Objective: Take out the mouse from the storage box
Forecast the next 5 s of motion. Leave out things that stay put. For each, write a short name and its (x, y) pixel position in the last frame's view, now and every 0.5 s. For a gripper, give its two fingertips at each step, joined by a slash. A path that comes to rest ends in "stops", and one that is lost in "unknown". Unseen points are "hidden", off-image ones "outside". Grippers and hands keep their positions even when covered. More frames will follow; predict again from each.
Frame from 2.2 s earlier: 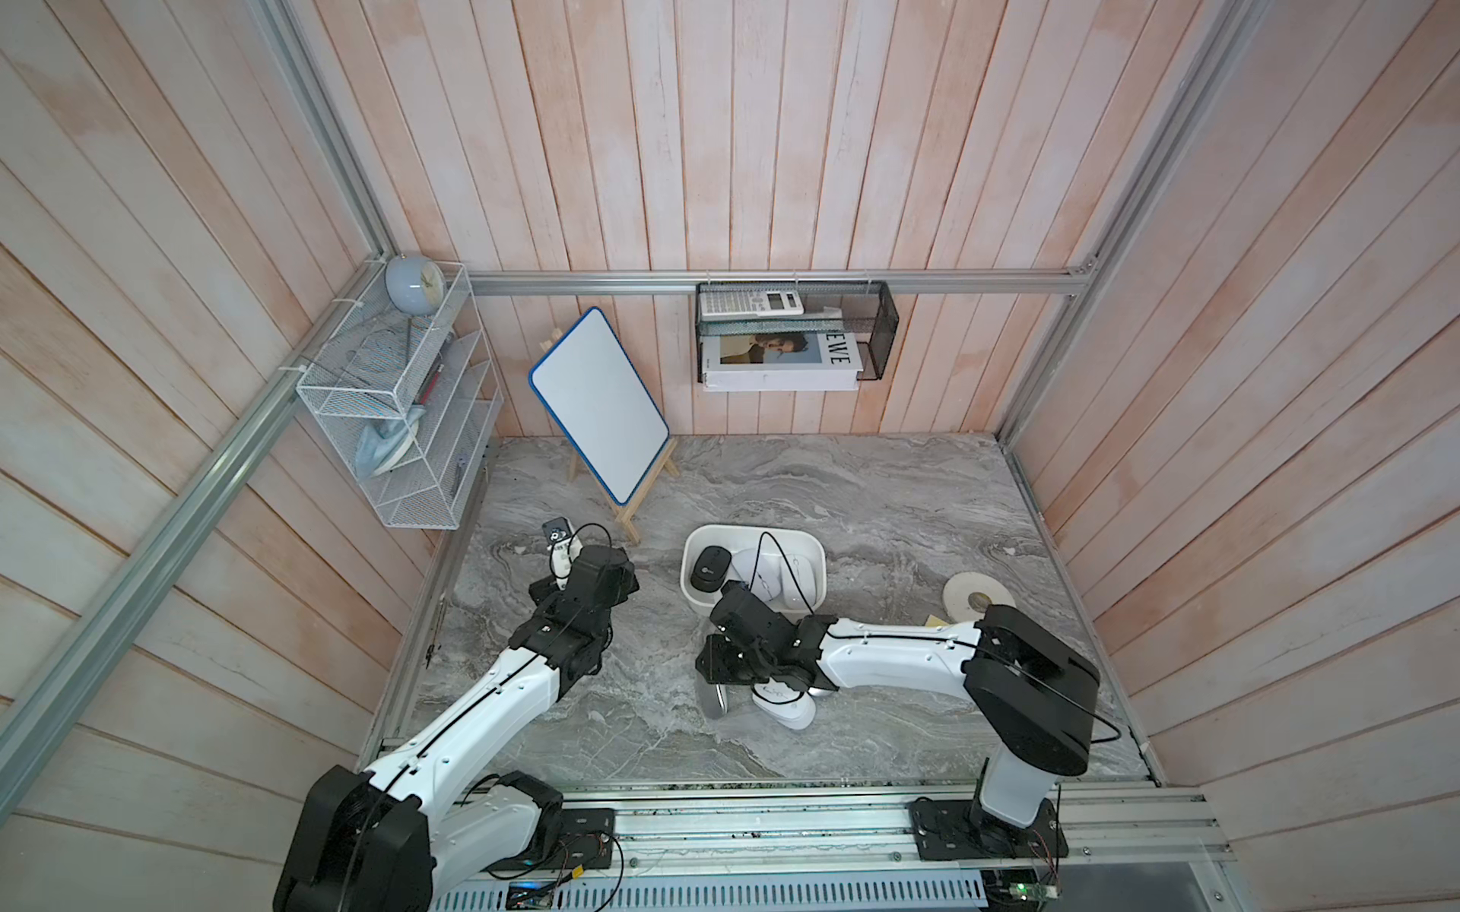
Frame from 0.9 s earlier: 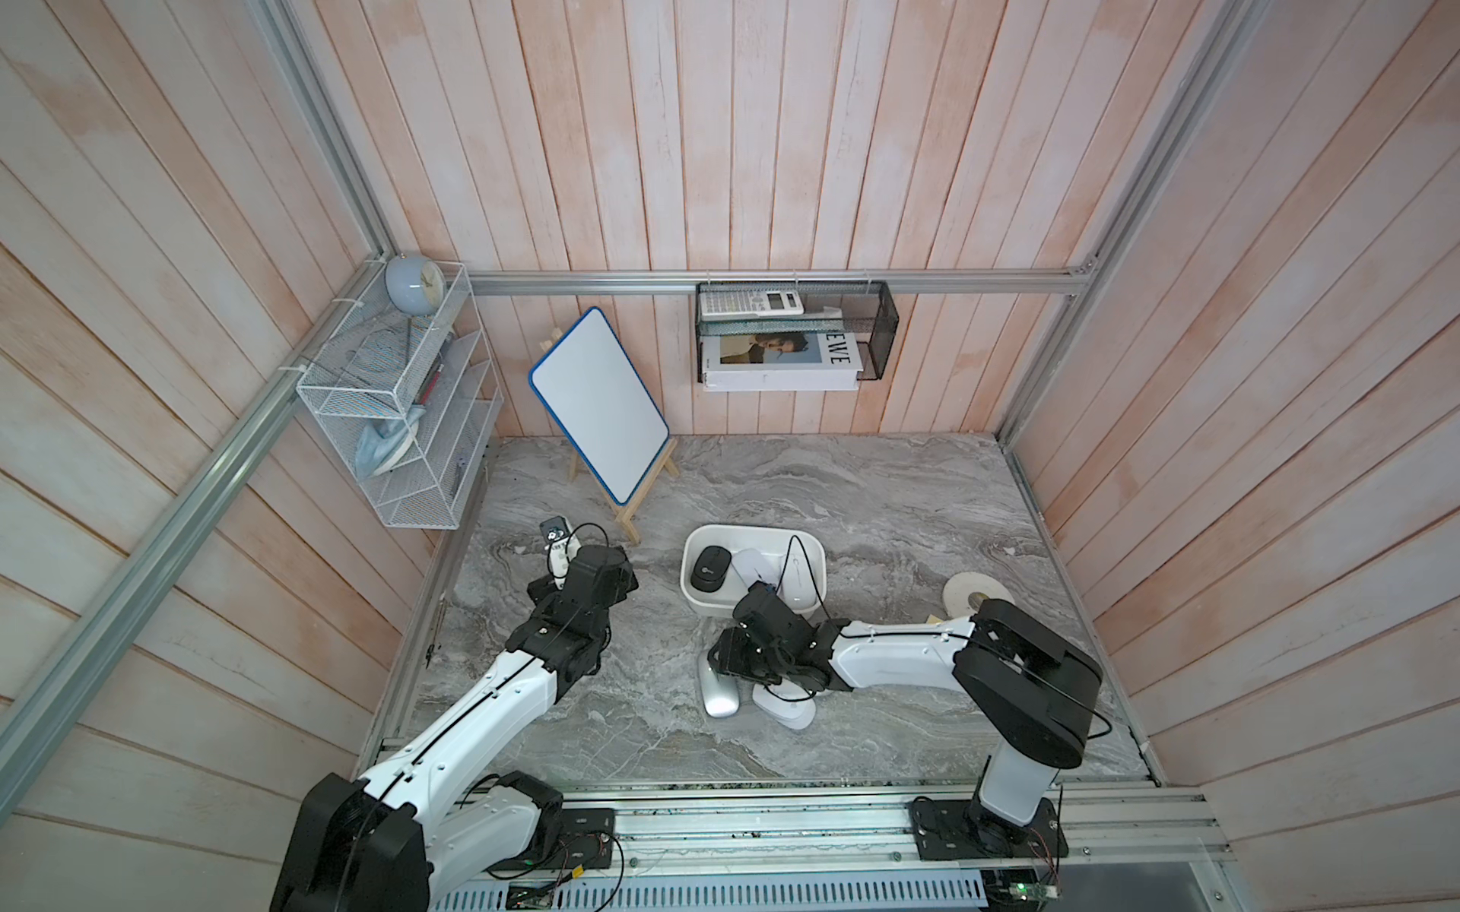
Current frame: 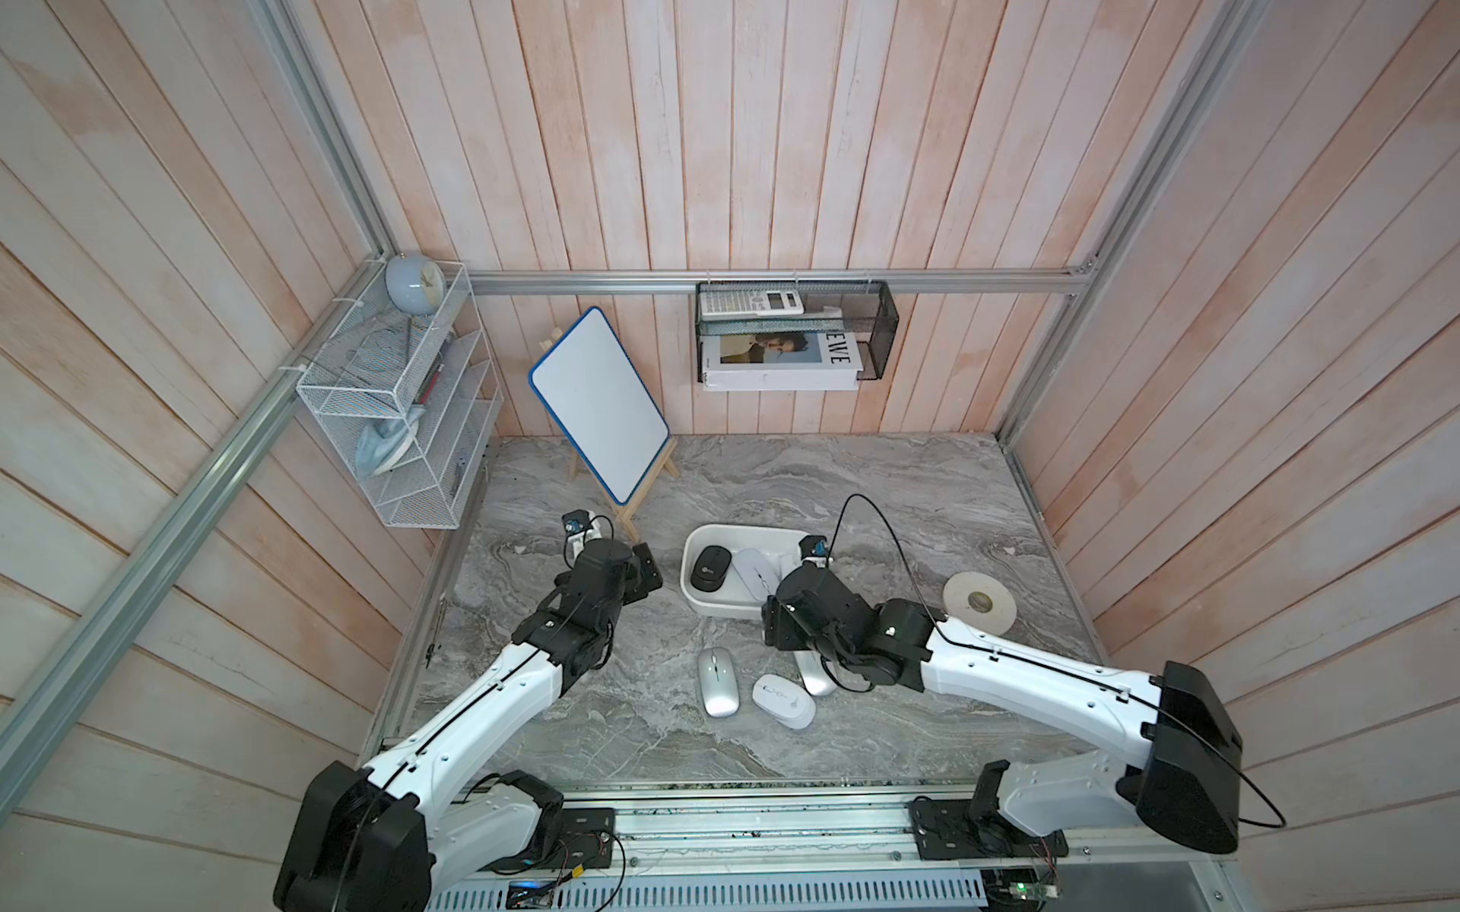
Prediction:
robot's left gripper: (592, 570)/(647, 551) (672, 564)/(728, 556) (681, 564)/(739, 561) (639, 569)/(700, 564) (614, 573)/(673, 566) stops
robot's right gripper: (763, 610)/(803, 610) (828, 604)/(872, 604) (828, 597)/(872, 596) (783, 569)/(825, 563) (779, 570)/(814, 566) (768, 571)/(797, 568) (769, 577)/(803, 572) (769, 584)/(806, 580) (766, 582)/(799, 579) (770, 564)/(804, 561) (801, 574)/(837, 570)

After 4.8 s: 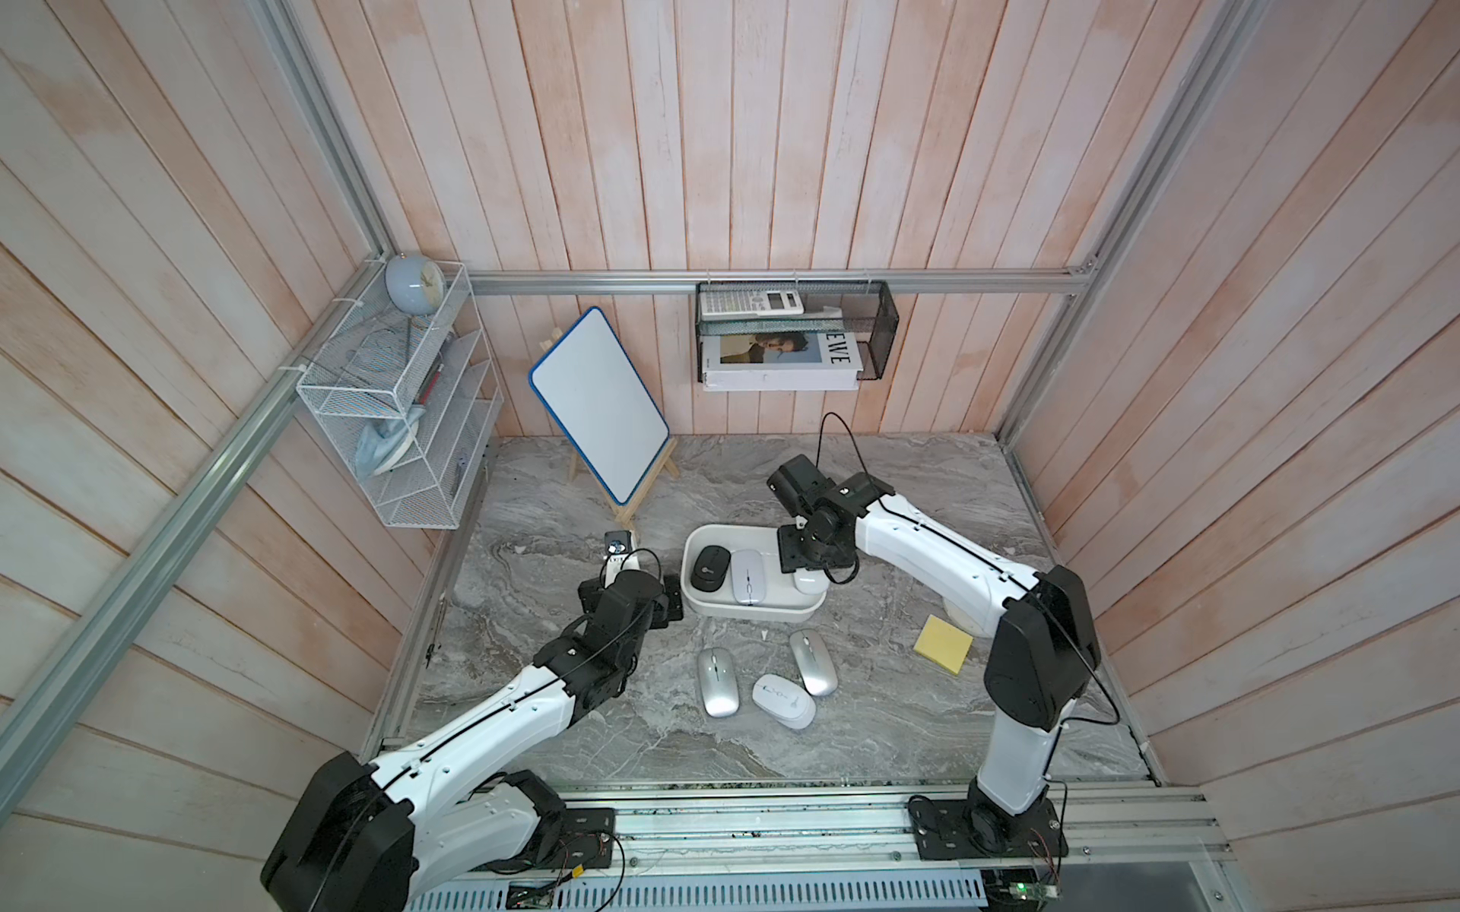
white mouse: (808, 570) (851, 611) (878, 645) (873, 651) (864, 639) stops
robot's left gripper: (611, 578)/(671, 573) (611, 578)/(670, 573) (606, 580)/(665, 575) (606, 580)/(665, 575) (610, 582)/(669, 578) (630, 560)/(689, 557) (699, 552)/(755, 557) (713, 561)/(761, 573) (732, 572)/(777, 582) (731, 582)/(775, 590) (742, 579)/(778, 584)
robot's right gripper: (788, 561)/(823, 558) (828, 599)/(866, 596) (857, 631)/(895, 633) (854, 639)/(890, 643) (841, 625)/(876, 628) (837, 624)/(876, 626) (856, 607)/(900, 607) (863, 620)/(908, 620) stops

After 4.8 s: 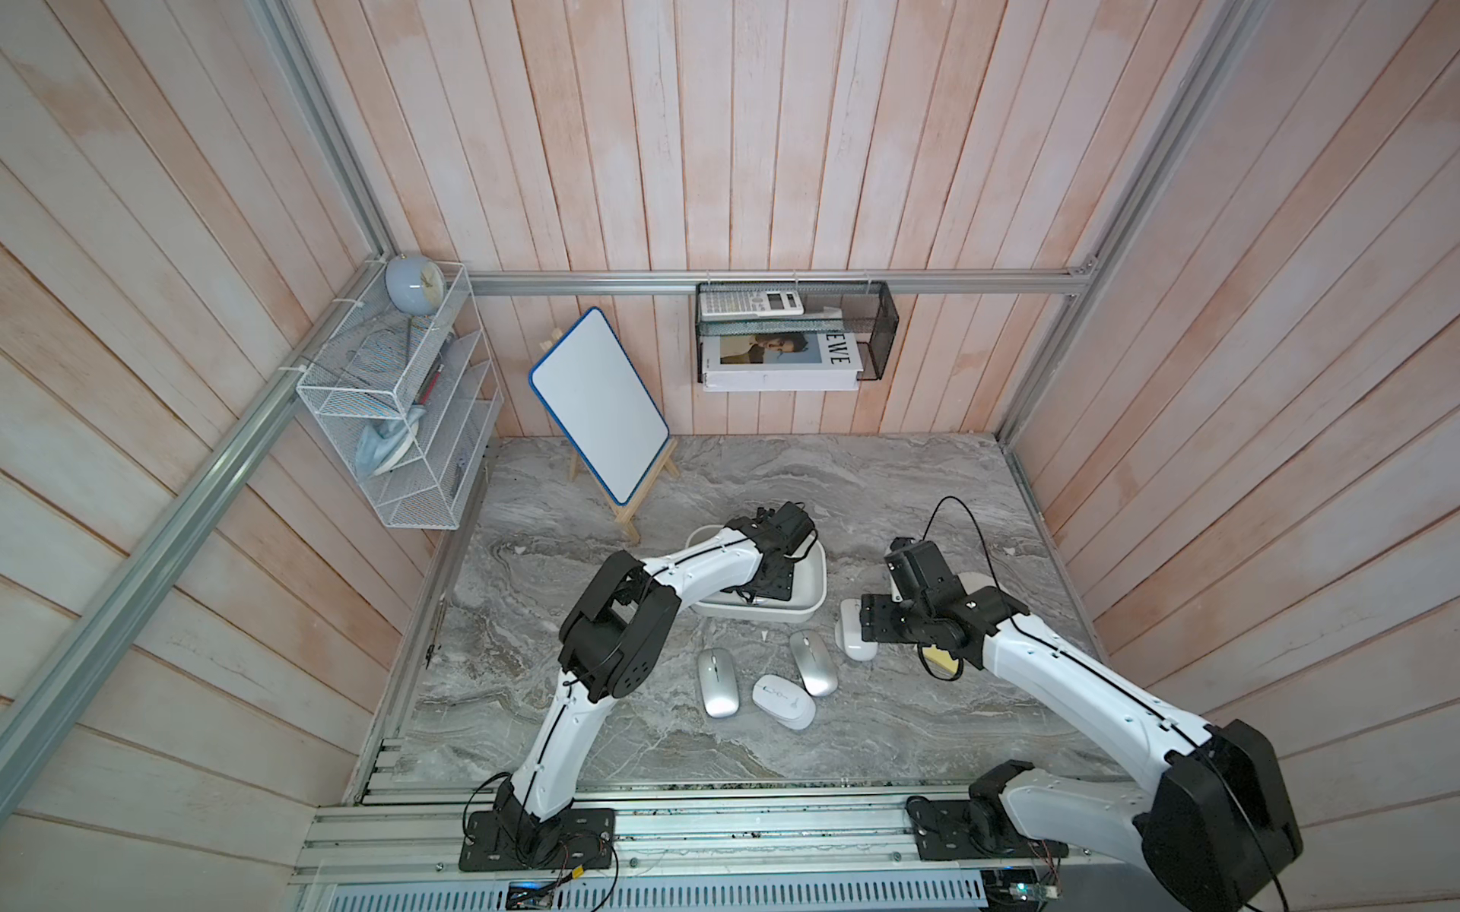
flat lavender-white mouse: hidden (751, 577) (751, 572) (754, 570) (753, 565) (726, 576) (671, 608) (652, 626) (658, 636) stops
robot's left gripper: (737, 581)/(777, 587) (740, 576)/(780, 581) (744, 568)/(779, 570) (749, 566)/(780, 569) (748, 543)/(782, 546) (710, 552)/(746, 554) (648, 587)/(685, 586) (628, 622)/(664, 618) (640, 629)/(674, 625) (633, 626)/(675, 620) (654, 571)/(706, 568)

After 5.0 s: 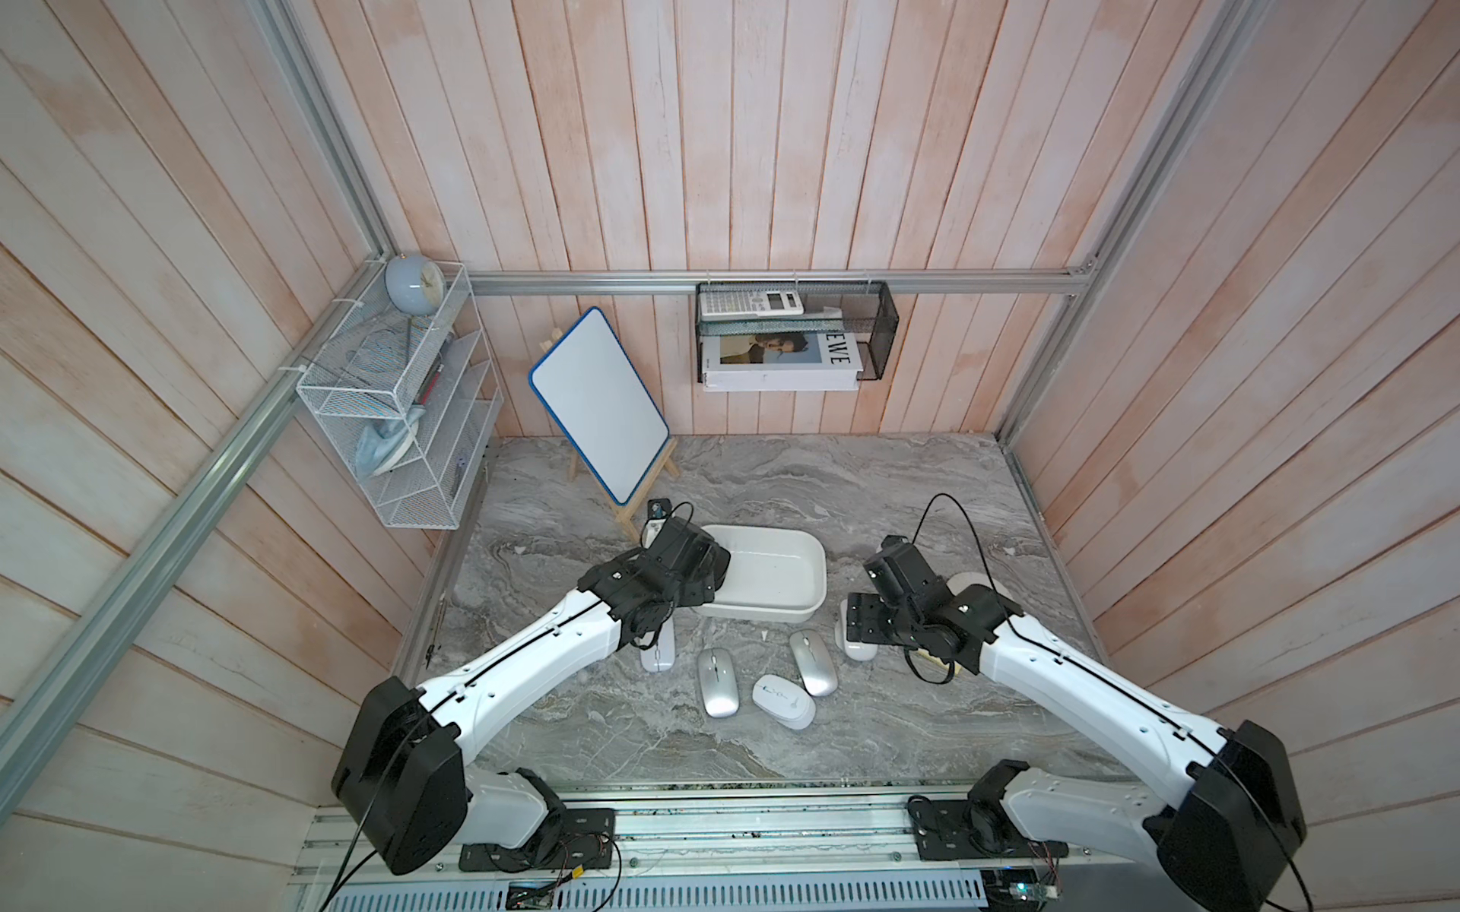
robot's left gripper: (650, 575)/(701, 571) (698, 567)/(747, 570) (707, 570)/(756, 576) (701, 565)/(748, 572) (718, 569)/(763, 578) (702, 560)/(752, 564) (703, 563)/(752, 558) (704, 571)/(750, 564) (712, 571)/(746, 566) (715, 572)/(746, 568) (727, 550)/(762, 546)

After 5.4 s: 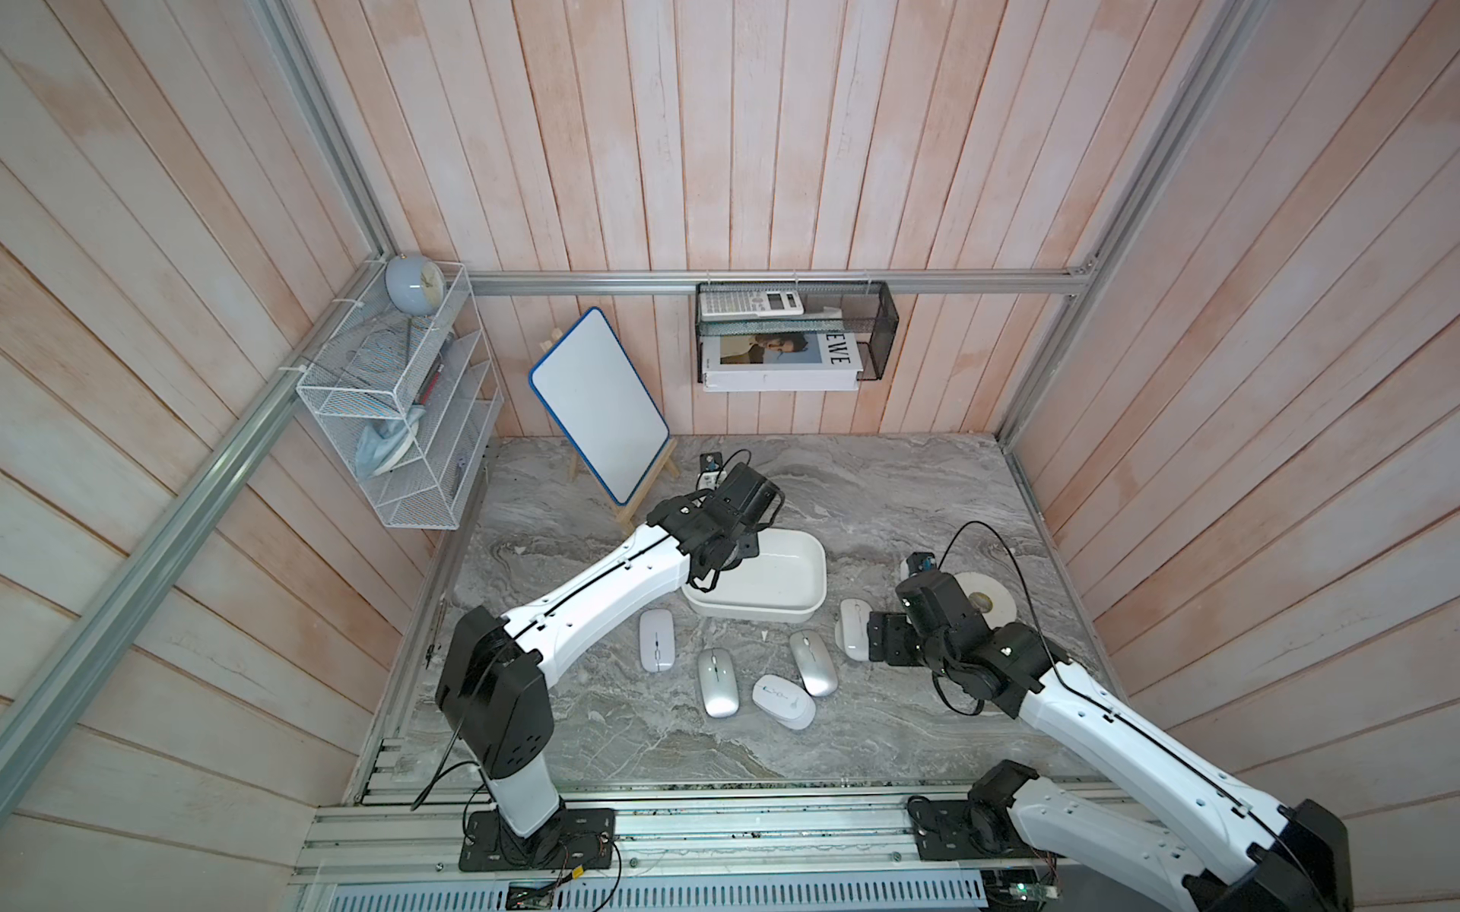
black mouse: (716, 559) (648, 570) (616, 593) stops
robot's left gripper: (704, 534)/(742, 530) (627, 561)/(665, 554) (598, 589)/(632, 579) (607, 600)/(640, 593) (607, 595)/(639, 587) (597, 594)/(641, 583) (566, 572)/(625, 554) (523, 545)/(582, 525) (501, 562)/(558, 542) (517, 568)/(572, 553) (516, 565)/(571, 549)
robot's right gripper: (869, 627)/(923, 628) (867, 624)/(921, 627) (858, 627)/(911, 630) (849, 626)/(902, 628) (843, 625)/(896, 627) (840, 618)/(893, 620) (858, 599)/(914, 603) (917, 533)/(979, 551) (934, 536)/(996, 546) (946, 558)/(1005, 570) (933, 556)/(990, 567)

